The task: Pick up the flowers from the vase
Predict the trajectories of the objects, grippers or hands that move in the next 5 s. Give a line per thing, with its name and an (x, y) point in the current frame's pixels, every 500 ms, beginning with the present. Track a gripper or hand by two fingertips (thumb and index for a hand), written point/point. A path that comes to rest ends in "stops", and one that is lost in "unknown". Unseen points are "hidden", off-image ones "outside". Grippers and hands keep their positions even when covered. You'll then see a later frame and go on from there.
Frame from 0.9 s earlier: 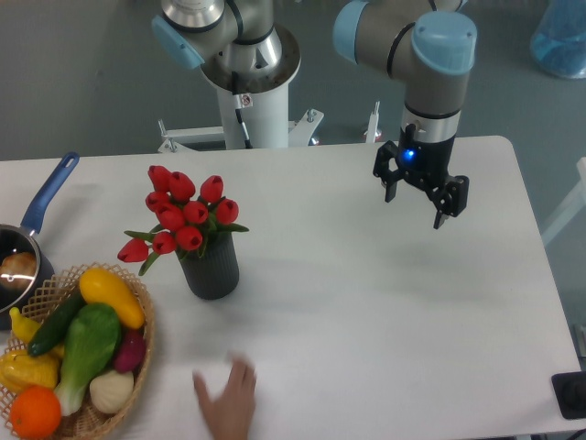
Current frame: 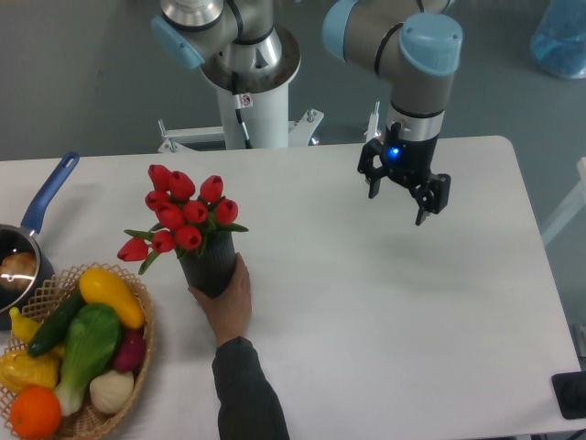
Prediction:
red tulip bouquet: (186, 223) (195, 260) (203, 297) (205, 305) (205, 305) (205, 305) (205, 305) (204, 306) (203, 309) (204, 303) (215, 270)
dark ribbed cylindrical vase: (207, 256) (216, 288) (225, 319) (227, 326) (227, 326) (227, 326) (227, 326) (227, 326) (223, 324) (219, 322) (217, 321)
human hand: (190, 288)/(238, 254) (202, 328)/(252, 295) (215, 368)/(267, 336) outside outside outside outside outside outside outside outside
gripper: (417, 222)/(374, 198) (412, 218)/(368, 194) (396, 229)/(350, 206) (369, 244)/(318, 219) (329, 280)/(279, 246) (293, 299)/(247, 259) (264, 319)/(222, 276) (252, 323)/(210, 278) (217, 317)/(203, 300) (216, 302)/(216, 302) (214, 270)/(214, 270)

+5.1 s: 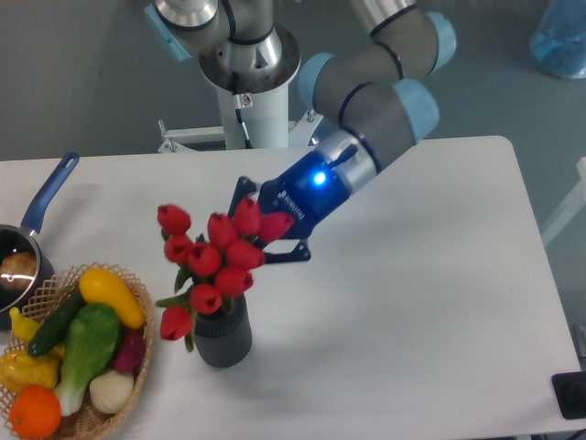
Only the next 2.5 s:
red tulip bouquet: (218, 265) (251, 217) (299, 190) (366, 201) (404, 226) (441, 241)
gripper: (218, 265)/(218, 265) (245, 228)/(245, 228) (286, 201)/(286, 201) (369, 213)/(369, 213) (407, 231)/(407, 231) (451, 234)/(451, 234)

